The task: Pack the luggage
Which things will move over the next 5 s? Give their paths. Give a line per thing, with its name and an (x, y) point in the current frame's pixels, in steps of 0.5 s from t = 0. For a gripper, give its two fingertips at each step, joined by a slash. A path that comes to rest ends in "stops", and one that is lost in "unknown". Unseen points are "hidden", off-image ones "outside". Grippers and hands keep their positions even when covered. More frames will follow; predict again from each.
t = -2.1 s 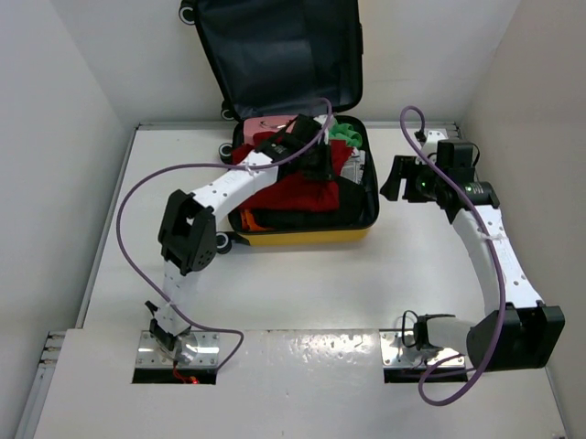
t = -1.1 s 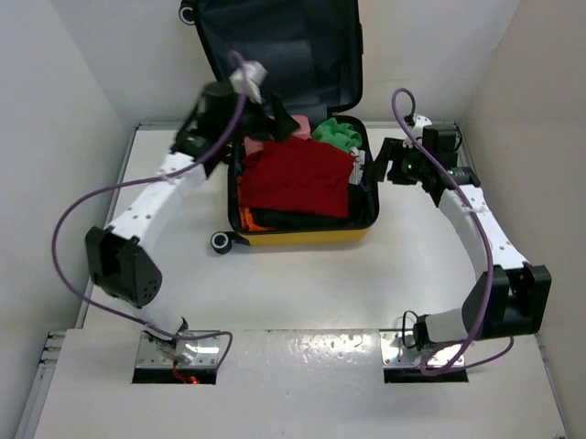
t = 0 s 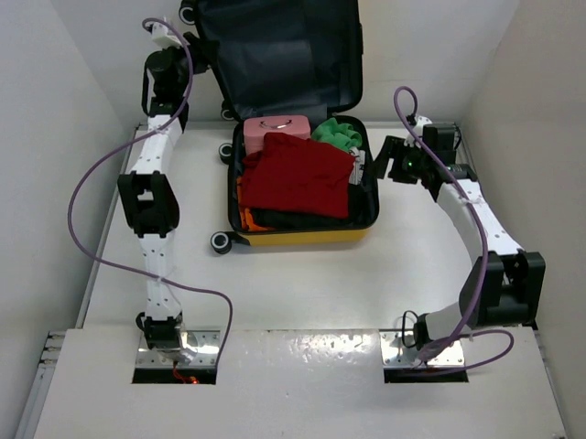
yellow Pikachu suitcase: (293, 123) (293, 123) (293, 122) (297, 139) (301, 170) (297, 171) (278, 173) (251, 177) stops
robot's left gripper: (202, 44)/(215, 41) (209, 42)/(211, 42) (208, 51)/(209, 51) (214, 114)/(234, 125) (143, 164)/(184, 189) (153, 172)/(186, 171) (131, 197)/(155, 181) (134, 221)/(153, 199) (144, 253)/(161, 229) (146, 268)/(155, 247) (179, 241)/(185, 224)
robot's right gripper: (369, 169)/(388, 172) (375, 161)/(389, 163) (379, 165)/(393, 166) (401, 175)/(424, 176) (434, 183)/(451, 187) (390, 203)/(396, 205) (334, 248)/(338, 249) (329, 203)/(336, 201) (386, 152)/(389, 154) (337, 160)/(339, 163) (327, 176)/(328, 178)

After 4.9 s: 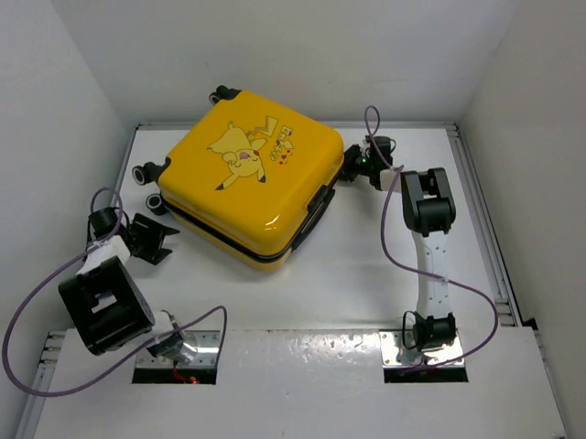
yellow Pikachu suitcase: (251, 177) (249, 177) (244, 175) (224, 177) (214, 175) (211, 175) (213, 173) (219, 167) stops
robot's left gripper: (170, 248)/(176, 230) (185, 208)/(192, 192) (166, 177)/(174, 159) (113, 236)/(122, 217) (161, 275)/(167, 258) (158, 251)/(163, 234) (173, 242)/(176, 231) (180, 229)/(182, 224) (174, 224)/(176, 220) (159, 227)/(161, 224) (168, 225)/(170, 222)
robot's right gripper: (324, 166)/(325, 169) (330, 176)/(332, 178) (310, 214)/(312, 216) (279, 235)/(281, 237) (263, 226)/(266, 228) (288, 210)/(292, 212) (314, 210)/(318, 212) (326, 206)/(331, 204) (327, 211)/(327, 211) (329, 219)/(329, 219) (329, 217)/(329, 217)

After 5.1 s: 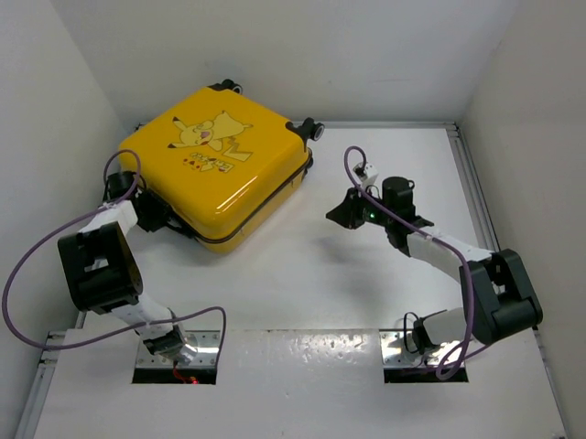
yellow Pikachu suitcase: (218, 166) (218, 165) (218, 165) (218, 165) (219, 165) (224, 170) (230, 177) (234, 182) (233, 179) (230, 176) (230, 175)
robot's left gripper: (168, 225)/(170, 222) (165, 224)/(167, 222) (165, 224)/(168, 222) (166, 225)/(168, 222) (165, 225)/(168, 223) (164, 221)/(167, 219) (166, 223)/(169, 222) (166, 225)/(169, 223) (164, 219)/(167, 218) (157, 202)/(160, 201) (159, 201)/(161, 200)
robot's right gripper: (327, 214)/(328, 214) (303, 217)/(308, 212) (292, 190)/(298, 186) (287, 183)/(287, 183) (290, 185)/(290, 185) (298, 203)/(298, 203) (305, 229)/(305, 229) (333, 217)/(333, 217) (346, 192)/(346, 192) (340, 183)/(345, 181) (321, 224)/(328, 215)

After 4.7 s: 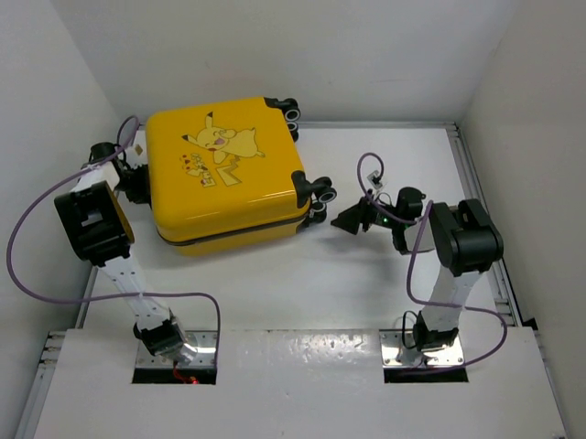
yellow Pikachu suitcase: (230, 175) (230, 175) (230, 175) (230, 174) (228, 170) (227, 160) (226, 155) (225, 153) (233, 157) (245, 159) (247, 166)
robot's left gripper: (158, 201)/(161, 200) (159, 200)/(161, 199) (159, 200)/(161, 199) (158, 200)/(161, 199) (159, 200)/(161, 199) (161, 198)/(164, 197) (161, 195)/(164, 193) (161, 194)/(164, 193) (157, 195)/(169, 190) (159, 196)/(184, 189) (150, 176)/(171, 166)
robot's right gripper: (332, 221)/(338, 215) (312, 220)/(319, 209) (306, 216)/(308, 213) (311, 212)/(311, 212) (315, 190)/(315, 190) (309, 162)/(309, 162) (300, 143)/(300, 143) (291, 132)/(291, 132) (308, 143)/(321, 143) (324, 154)/(331, 155) (325, 163)/(331, 165)

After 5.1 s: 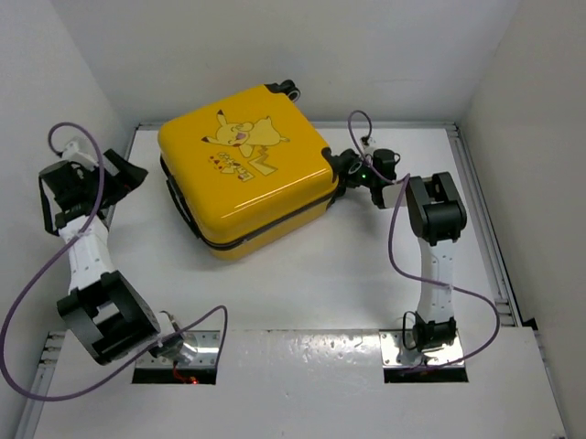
yellow Pikachu suitcase: (247, 168) (225, 196) (221, 201) (226, 198) (235, 191) (258, 173) (268, 165) stops
robot's left gripper: (122, 185)/(145, 170) (104, 200)/(126, 179) (83, 241)/(100, 219) (126, 279)/(134, 266) (172, 242)/(177, 232) (160, 185)/(172, 171) (102, 208)/(130, 189) (101, 213)/(130, 194) (96, 217)/(125, 198) (99, 219)/(126, 199) (104, 219)/(132, 201)
robot's right gripper: (325, 175)/(331, 176) (291, 265)/(295, 260) (349, 188)/(361, 183) (373, 167)/(388, 166) (399, 167)/(410, 169) (390, 183)/(406, 181) (327, 244)/(335, 239) (290, 247)/(295, 244) (280, 234)/(294, 231) (298, 221)/(310, 220) (323, 237)/(332, 234)

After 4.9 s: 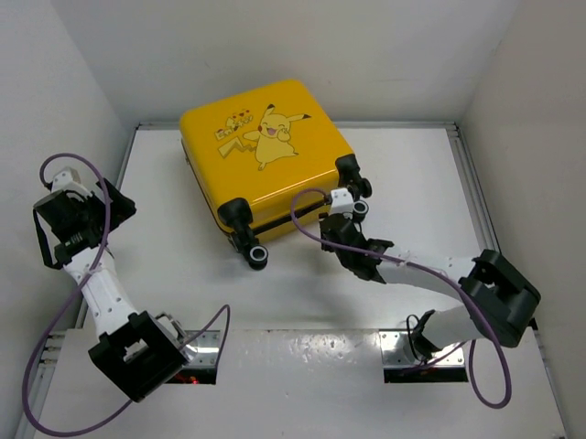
robot's left gripper: (103, 219)/(130, 201) (105, 218)/(134, 202) (108, 222)/(136, 205) (109, 223)/(137, 206) (110, 223)/(137, 206) (113, 221)/(141, 205) (115, 223)/(142, 207) (115, 224)/(142, 209) stops
robot's right gripper: (325, 230)/(334, 229) (303, 239)/(320, 232) (285, 223)/(302, 219) (299, 220)/(311, 218) (309, 224)/(320, 222) (297, 232)/(313, 227) (286, 222)/(303, 219) (295, 220)/(304, 218) (298, 217)/(298, 217) stops

